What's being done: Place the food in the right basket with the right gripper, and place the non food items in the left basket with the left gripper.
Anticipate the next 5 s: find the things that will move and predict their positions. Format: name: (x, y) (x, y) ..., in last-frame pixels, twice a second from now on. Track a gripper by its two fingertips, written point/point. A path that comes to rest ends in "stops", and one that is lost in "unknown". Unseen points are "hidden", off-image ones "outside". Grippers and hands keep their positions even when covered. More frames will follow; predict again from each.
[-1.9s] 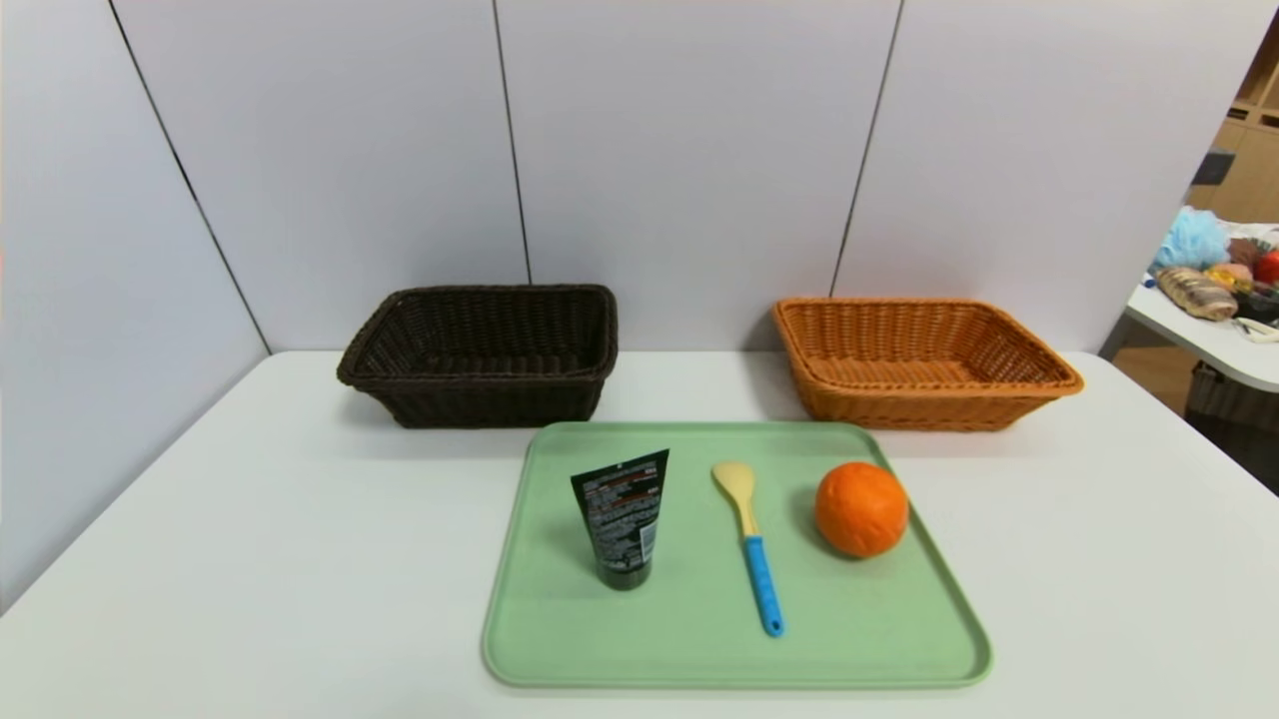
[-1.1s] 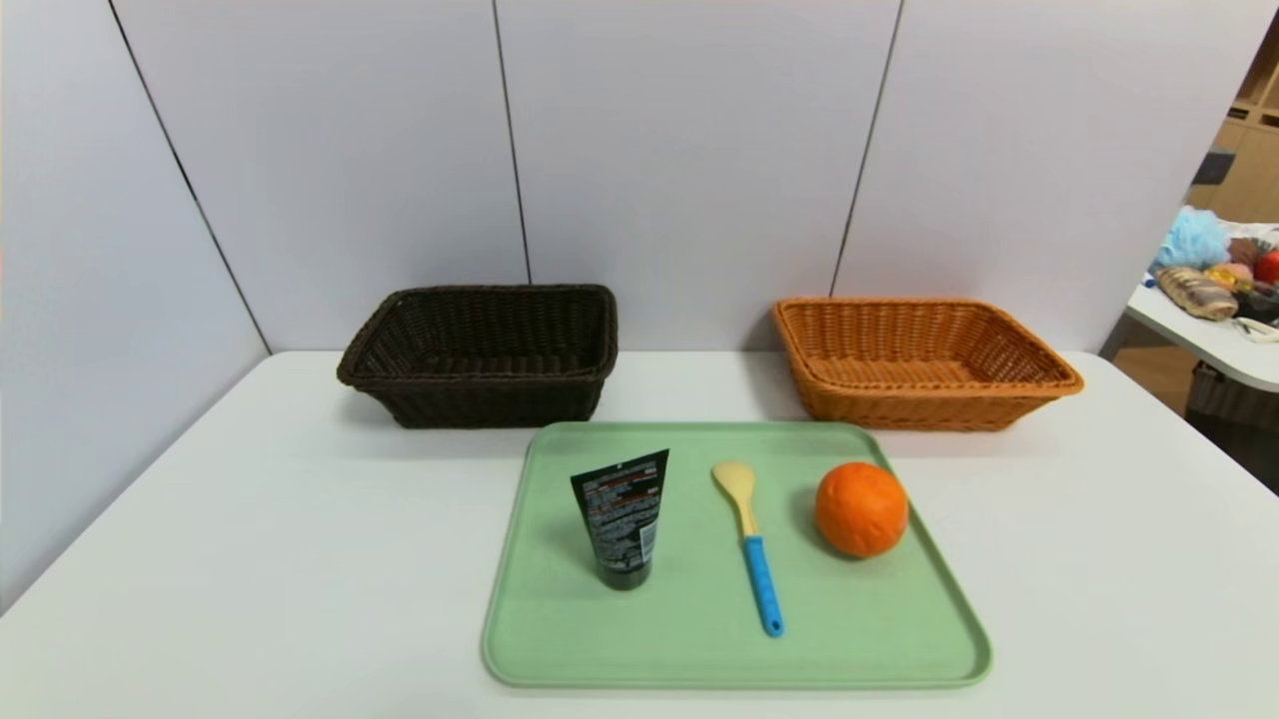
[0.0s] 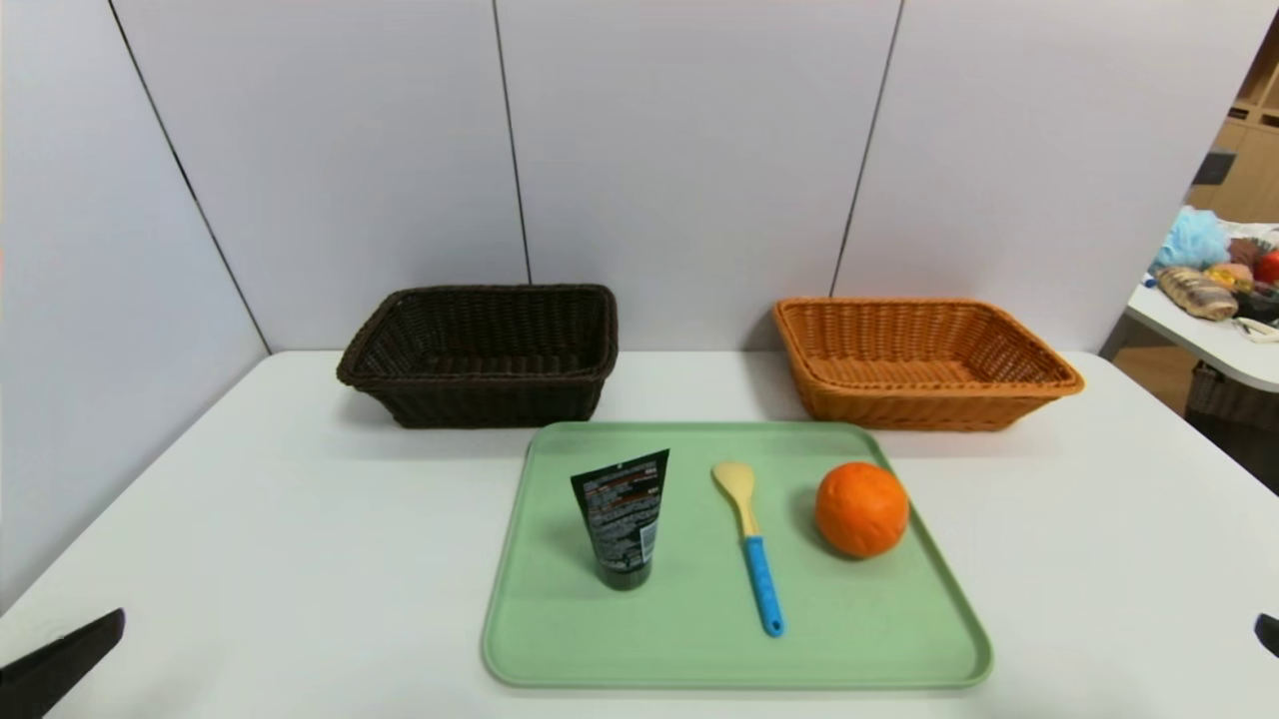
black cosmetic tube: (621, 517) (621, 517) (621, 517) (621, 517) (621, 517) (621, 517) (621, 517) (628, 520) (613, 482) (579, 409) (536, 324)
robot's left gripper: outside/(119, 612) (199, 442)/(296, 481) (376, 446)/(442, 499) (507, 454)/(556, 541) (555, 491)/(591, 583) (604, 488)/(641, 573) (634, 502)/(671, 587) (654, 515)/(677, 564) (661, 520)/(672, 545) (635, 464)/(647, 486) (564, 322)/(577, 336)
robot's right gripper: (1266, 610)/outside (1131, 572)/(1237, 547) (1058, 598)/(1132, 549) (1034, 598)/(1106, 544) (1029, 602)/(1102, 548) (1025, 602)/(1098, 548) (1029, 604)/(1101, 550) stops

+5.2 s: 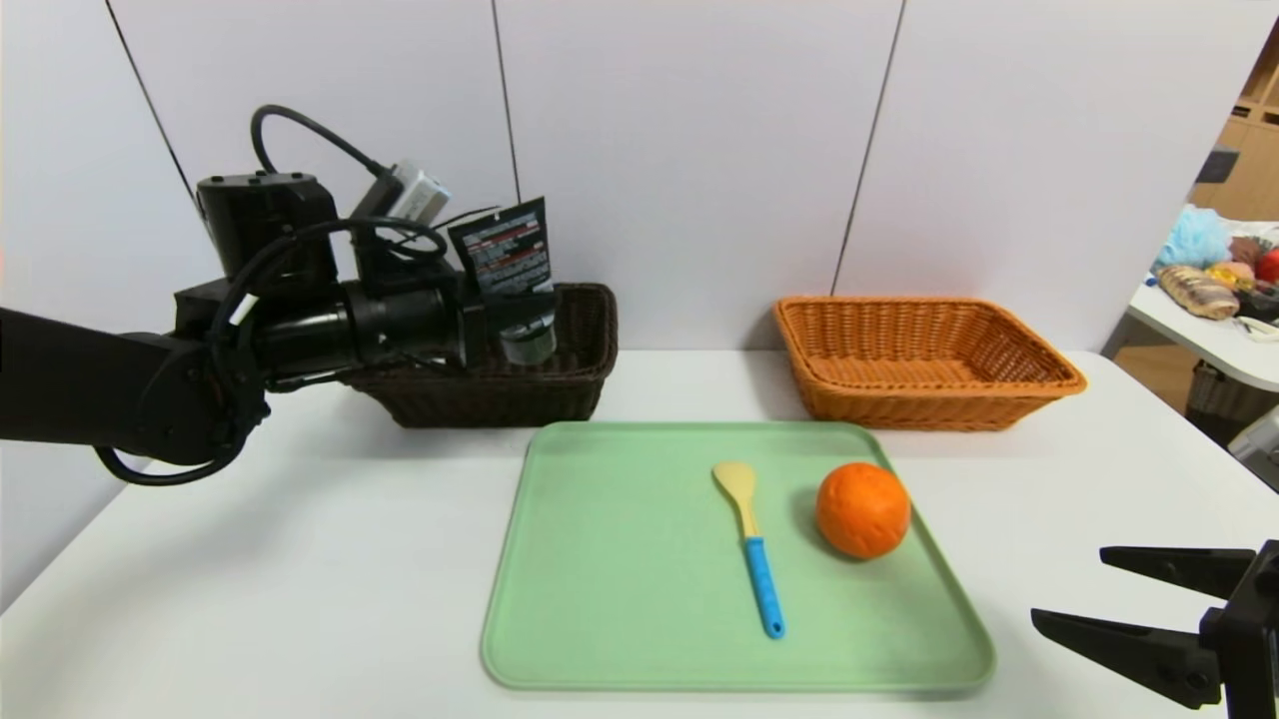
black cosmetic tube: (510, 276) (480, 253) (479, 273) (481, 284) (488, 294) (494, 303) (497, 309) (498, 310) (499, 326) stops
robot's left gripper: (542, 283)/(556, 295) (505, 260)/(518, 269) (503, 278)/(515, 285) (503, 287)/(516, 293) (508, 286)/(520, 291) (512, 303)/(523, 309) (513, 308)/(524, 315) (513, 309)/(524, 315) (504, 301)/(531, 316) (485, 260)/(524, 281) (456, 234)/(503, 259)

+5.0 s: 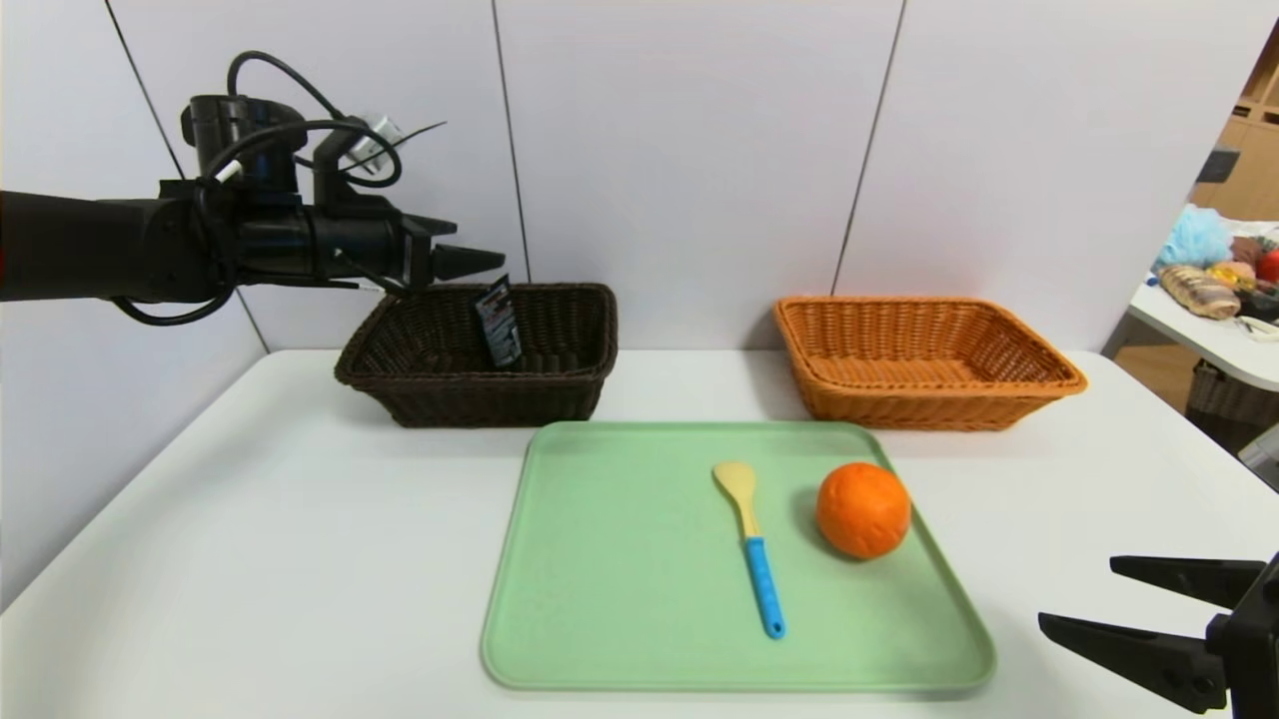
robot's left gripper: (456, 234)/(503, 259) (502, 324)/(552, 355) (566, 391)/(651, 430) (617, 439)/(721, 478) (649, 465)/(754, 498) (662, 484)/(767, 505) (665, 498)/(769, 518) (667, 507)/(773, 520) (673, 516)/(777, 527) (674, 520)/(776, 530) (695, 521)/(755, 528)
robot's right gripper: (1046, 608)/(1122, 557) (1046, 611)/(1121, 559) (1047, 610)/(1123, 558) (1051, 606)/(1129, 560) (1051, 618)/(1128, 570) (1052, 620)/(1130, 573) (1052, 624)/(1129, 576) stops

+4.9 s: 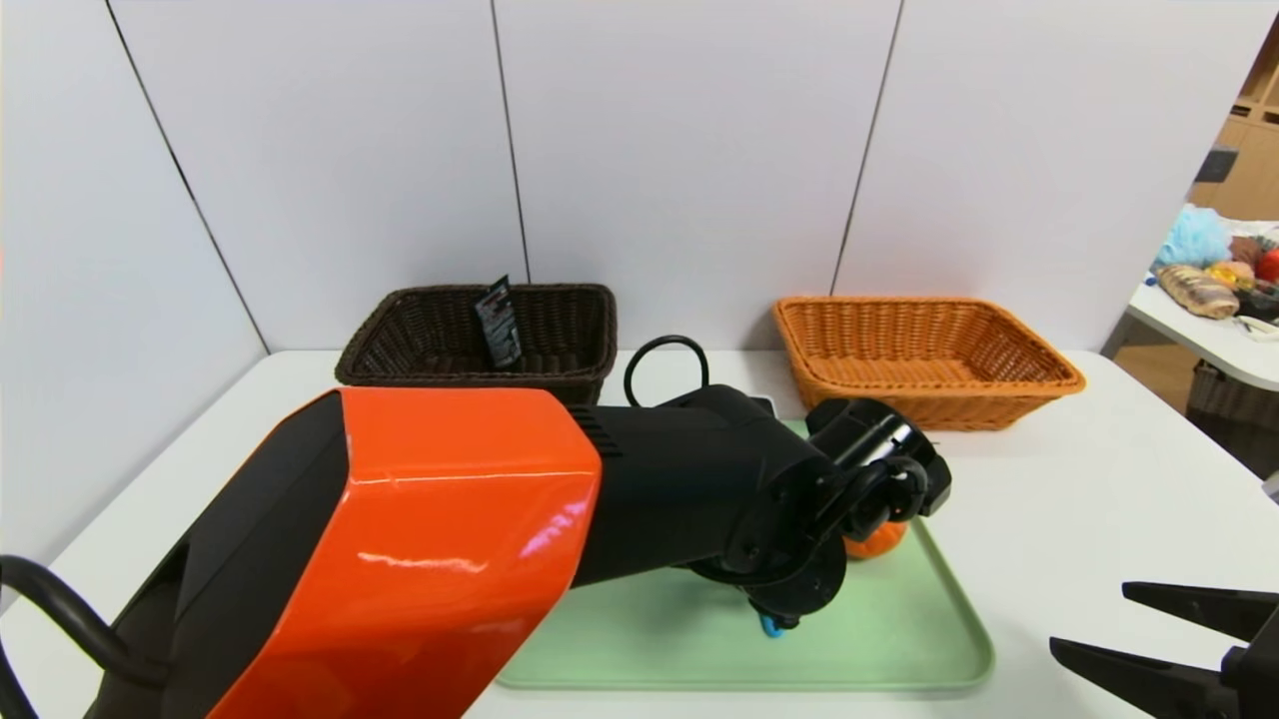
spatula with blue handle: (751, 541) (723, 540) (721, 513) (608, 405) (524, 369) (490, 351) (496, 344) (492, 340) (487, 354) (490, 377) (494, 382)
robot's left gripper: (687, 520)/(763, 528) (722, 525)/(728, 525) (715, 492)/(722, 492) (599, 371)/(605, 371) (520, 357)/(526, 359) (484, 346)/(487, 350) (486, 341)/(486, 345) (487, 336)/(487, 341) (485, 348)/(486, 352) (483, 327)/(491, 367) (487, 295)/(505, 351)
robot's right gripper: (1057, 633)/(1134, 583) (1060, 633)/(1137, 582) (1064, 636)/(1141, 585) (1068, 637)/(1145, 585) (1072, 642)/(1150, 589) (1077, 642)/(1155, 588) (1076, 644)/(1154, 590) (1079, 655)/(1157, 600) stops

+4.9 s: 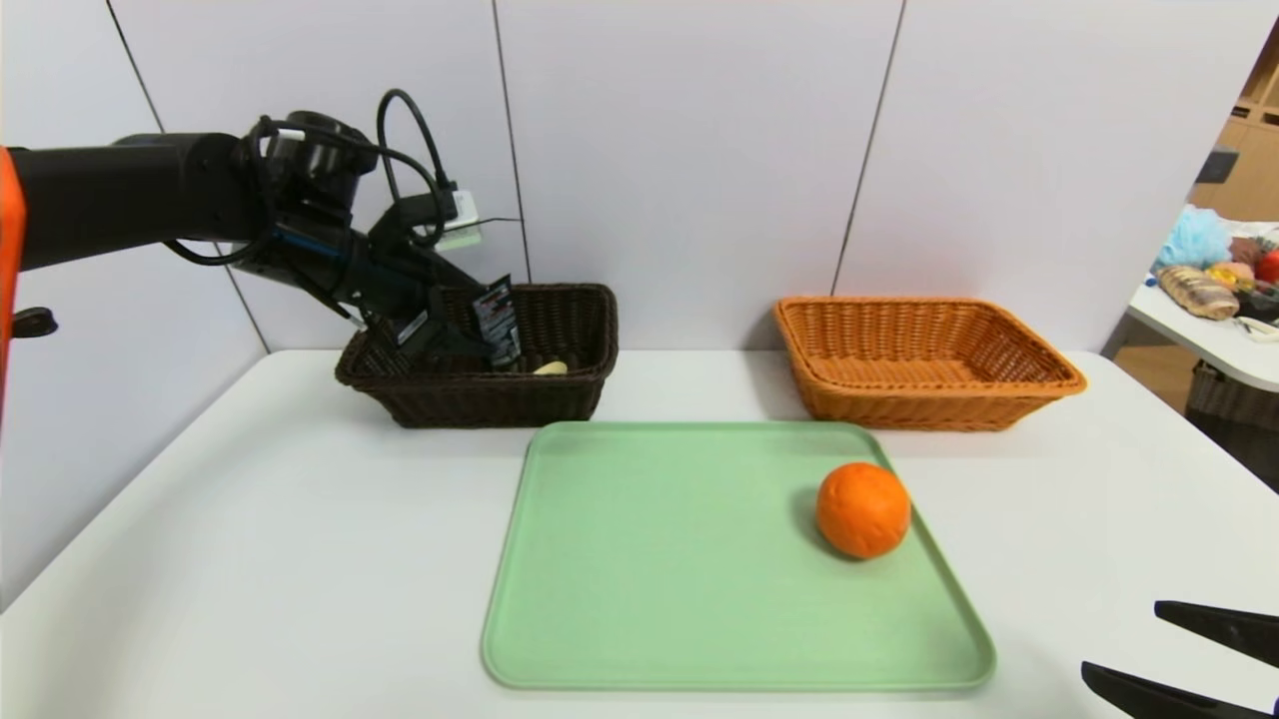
orange fruit: (861, 509) (861, 509) (861, 509) (861, 509) (861, 509) (861, 509) (861, 509) (861, 509) (861, 509) (861, 509) (884, 436)
robot's left gripper: (480, 294)/(496, 347) (508, 338)/(541, 387) (440, 393)/(519, 417) (363, 458)/(480, 480) (355, 502)/(474, 533) (360, 503)/(478, 535) (365, 506)/(482, 538) (379, 504)/(493, 536) stops
robot's right gripper: (1087, 655)/(1166, 602) (1089, 651)/(1168, 598) (1087, 645)/(1168, 594) (1059, 575)/(1151, 542) (954, 483)/(1034, 452) (878, 458)/(959, 427) (851, 478)/(934, 442) (822, 505)/(902, 469) (821, 526)/(899, 488) (825, 525)/(894, 492) (832, 517)/(884, 491)

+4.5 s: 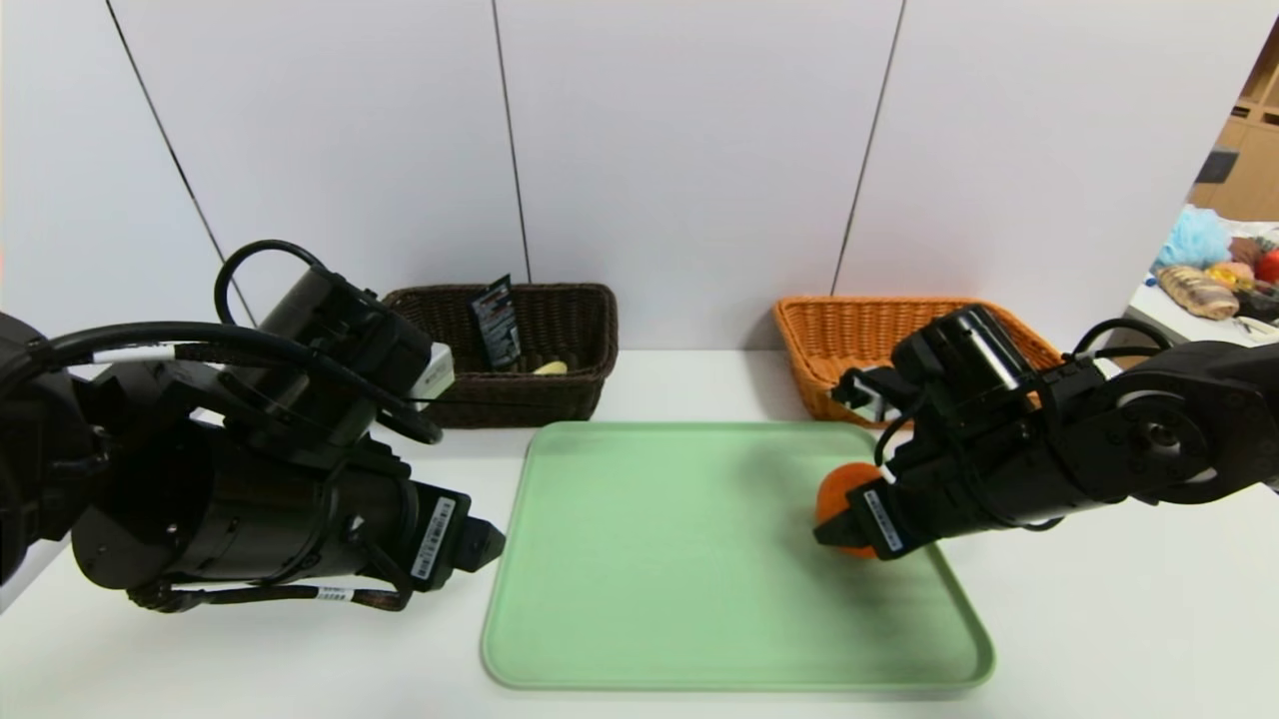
orange fruit: (861, 509) (886, 431) (910, 353) (933, 281) (933, 308) (933, 335) (928, 353) stops
robot's left gripper: (382, 507)/(496, 539) (382, 507)/(496, 538) (382, 507)/(496, 539) (383, 507)/(496, 539) (388, 506)/(501, 537) (391, 510)/(503, 541) (396, 510)/(507, 541) (398, 511)/(509, 541) (399, 510)/(509, 541) (396, 506)/(507, 537) (373, 476)/(488, 505)
robot's right gripper: (827, 524)/(892, 493) (831, 514)/(884, 489) (847, 405)/(905, 386) (907, 282)/(969, 272) (928, 290)/(985, 281) (917, 336)/(969, 328) (908, 359)/(958, 352) (908, 357)/(958, 349) (905, 355)/(965, 346) (906, 341)/(979, 331) (946, 312)/(1036, 300)

